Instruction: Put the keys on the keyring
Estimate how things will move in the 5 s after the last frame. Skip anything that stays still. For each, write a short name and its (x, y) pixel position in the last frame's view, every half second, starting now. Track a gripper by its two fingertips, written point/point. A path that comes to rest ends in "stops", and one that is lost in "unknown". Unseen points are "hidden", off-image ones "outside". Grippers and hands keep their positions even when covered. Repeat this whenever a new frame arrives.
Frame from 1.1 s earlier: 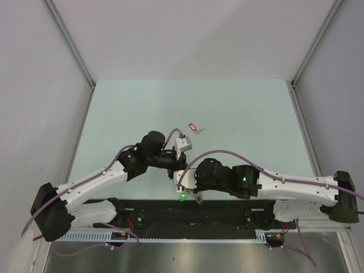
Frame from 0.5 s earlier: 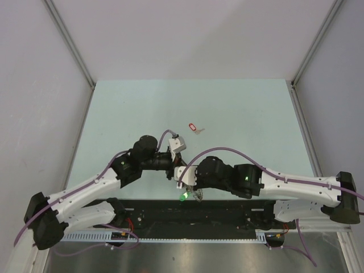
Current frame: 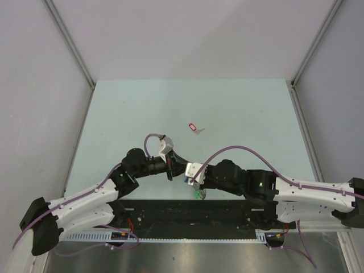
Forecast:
large metal keyring with tagged keys: (196, 184) (188, 181) (189, 181) (193, 183) (194, 185) (194, 185) (195, 184) (196, 182) (192, 178) (186, 177) (194, 175)
robot's left gripper: (194, 165)/(194, 165) (190, 159)/(192, 163) (192, 155)/(195, 165) (193, 159)/(194, 169) (194, 166)/(194, 174) (197, 171)/(197, 174) (197, 171)/(197, 171) (195, 164)/(195, 164) (194, 160)/(194, 160) (190, 157)/(190, 157) (191, 155)/(191, 155)
robot's right gripper: (196, 171)/(196, 171) (196, 169)/(196, 169) (198, 170)/(198, 170) (200, 172)/(200, 172) (199, 173)/(199, 173) (199, 173)/(199, 173) (199, 171)/(199, 171) (198, 168)/(198, 168) (197, 164)/(197, 164) (192, 162)/(192, 162) (192, 162)/(192, 162)

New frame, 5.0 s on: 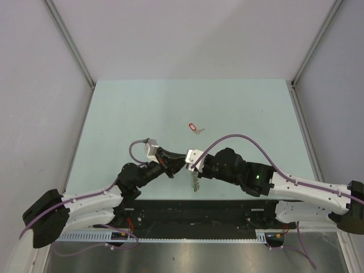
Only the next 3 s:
large metal keyring with tagged keys: (194, 175) (192, 171) (203, 168) (228, 145) (242, 135) stops
robot's left gripper: (191, 155)/(191, 155) (184, 143)/(188, 151) (184, 148)/(190, 160) (139, 129)/(157, 133) (110, 137)/(132, 138) (98, 142)/(121, 142) (94, 143)/(117, 140)
robot's right gripper: (192, 162)/(192, 162) (201, 161)/(201, 161) (210, 153)/(210, 153) (253, 112)/(253, 112) (236, 130)/(238, 129) (240, 118)/(259, 116) (273, 127)/(296, 132)

